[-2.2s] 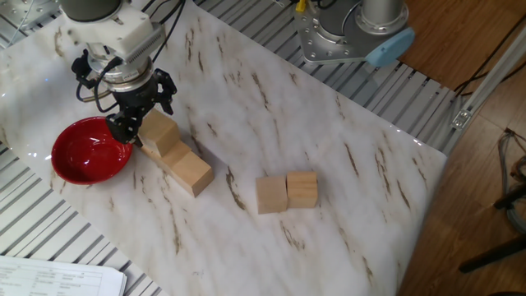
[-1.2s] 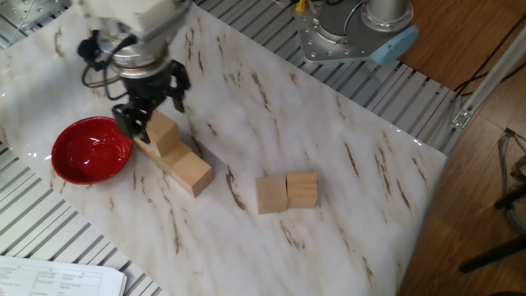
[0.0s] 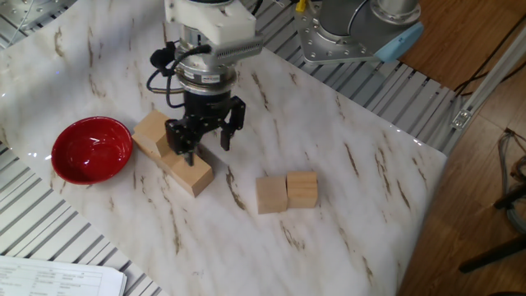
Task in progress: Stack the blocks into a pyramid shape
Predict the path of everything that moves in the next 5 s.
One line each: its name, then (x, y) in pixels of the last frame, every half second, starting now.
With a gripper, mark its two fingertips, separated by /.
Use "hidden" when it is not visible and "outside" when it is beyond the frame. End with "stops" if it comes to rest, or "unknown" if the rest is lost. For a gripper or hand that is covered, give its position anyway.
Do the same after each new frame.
gripper: (224, 149)/(193, 161) (238, 140)/(212, 152) (247, 146)/(226, 154) (234, 158)/(233, 158) (230, 159)/(230, 159) (227, 162)/(226, 162) (215, 155)/(214, 155) (216, 151)/(216, 150) (215, 148)/(214, 148) (204, 135)/(204, 135) (199, 143)/(199, 143)

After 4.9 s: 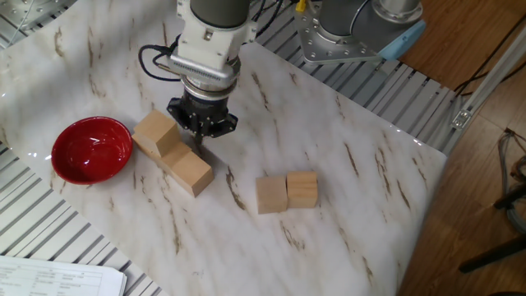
gripper: (201, 141)/(200, 141) (204, 156)/(203, 156) (202, 157)/(201, 157) (211, 164)/(210, 165) (229, 177)/(228, 177) (239, 189)/(239, 190) (238, 202)/(238, 202) (251, 204)/(251, 205) (263, 185)/(262, 185) (270, 182)/(270, 182) (272, 189)/(273, 189)

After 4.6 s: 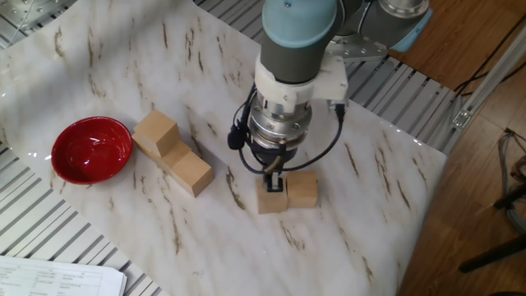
gripper: (271, 182)/(271, 183) (273, 189)/(273, 190) (275, 192)/(276, 192) (273, 196)/(274, 196) (271, 199)/(271, 199) (245, 211)/(245, 211) (245, 214)/(245, 214) (248, 222)/(248, 222) (234, 225)/(233, 225) stops

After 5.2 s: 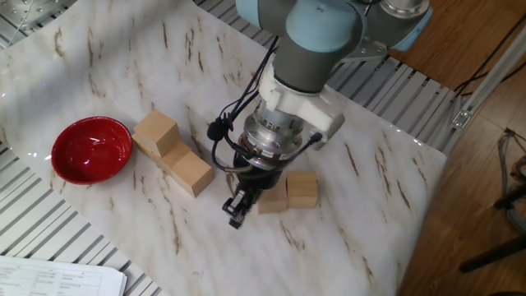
gripper: (238, 223)/(237, 223) (244, 225)/(243, 225) (249, 217)/(249, 217) (238, 209)/(238, 209) (254, 213)/(254, 213) (274, 215)/(273, 215) (277, 217)/(276, 217) (279, 215)/(278, 215) (277, 211)/(277, 211) (279, 210)/(278, 210) (278, 204)/(277, 205)

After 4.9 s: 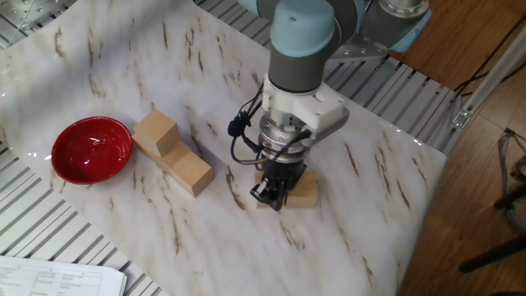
pale wooden cube: (270, 189) (268, 185) (266, 180) (265, 179) (264, 175) stops
gripper: (278, 206)/(278, 206) (276, 197)/(275, 197) (273, 192)/(272, 192) (273, 198)/(272, 198) (269, 202)/(269, 202) (267, 198)/(267, 198) (265, 198)/(265, 198) (246, 185)/(246, 186) (246, 187)/(238, 188) (269, 184)/(225, 188) (273, 180)/(230, 188)

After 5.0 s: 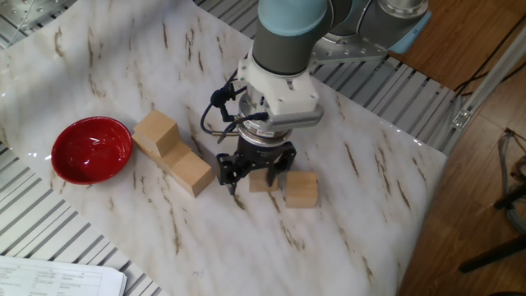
pale wooden cube: (264, 173) (264, 173) (264, 173) (264, 173) (264, 173) (264, 173) (264, 173) (262, 174) (261, 175) (257, 177) (254, 179)
gripper: (273, 180)/(231, 188) (284, 170)/(243, 181) (287, 161)/(247, 174) (283, 159)/(244, 172) (283, 159)/(243, 170) (283, 162)/(243, 171) (282, 166)/(243, 174) (279, 169)/(247, 175) (277, 170)/(248, 176) (273, 172)/(251, 176) (254, 179)/(254, 179)

